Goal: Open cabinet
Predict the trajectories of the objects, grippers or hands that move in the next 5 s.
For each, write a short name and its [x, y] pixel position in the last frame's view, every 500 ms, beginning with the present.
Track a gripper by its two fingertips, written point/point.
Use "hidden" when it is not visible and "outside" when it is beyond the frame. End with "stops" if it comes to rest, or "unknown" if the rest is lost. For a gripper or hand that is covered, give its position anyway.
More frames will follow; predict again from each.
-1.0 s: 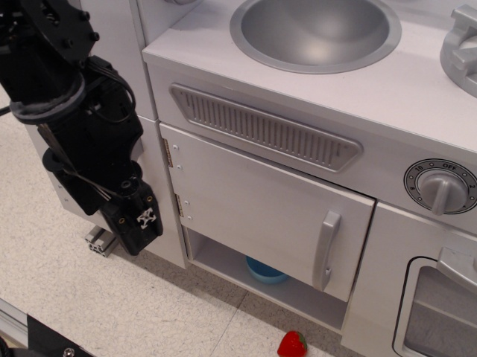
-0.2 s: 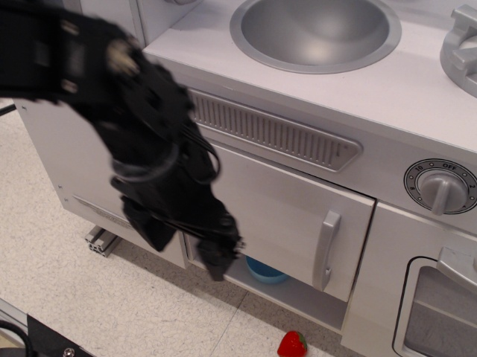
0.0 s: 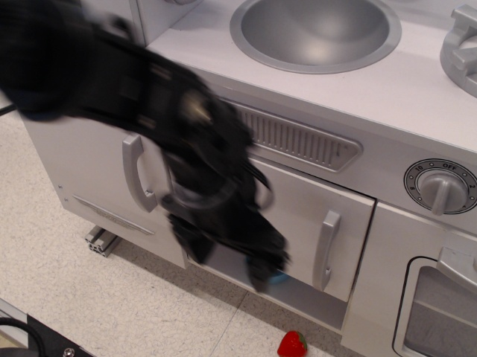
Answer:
white cabinet door with grey handle: [265, 213] [265, 213] [265, 213] [264, 215] [259, 222] [242, 239] [244, 238] [244, 238] [227, 250] [173, 263] [121, 269]
black robot gripper: [200, 262]/[259, 291] [258, 259]/[316, 281] [295, 248]/[353, 272] [305, 254]/[332, 267] [297, 266]/[320, 277] [254, 285]/[281, 298] [247, 215]/[306, 245] [277, 214]/[334, 242] [262, 242]/[317, 271] [205, 254]/[260, 279] [158, 254]/[210, 279]

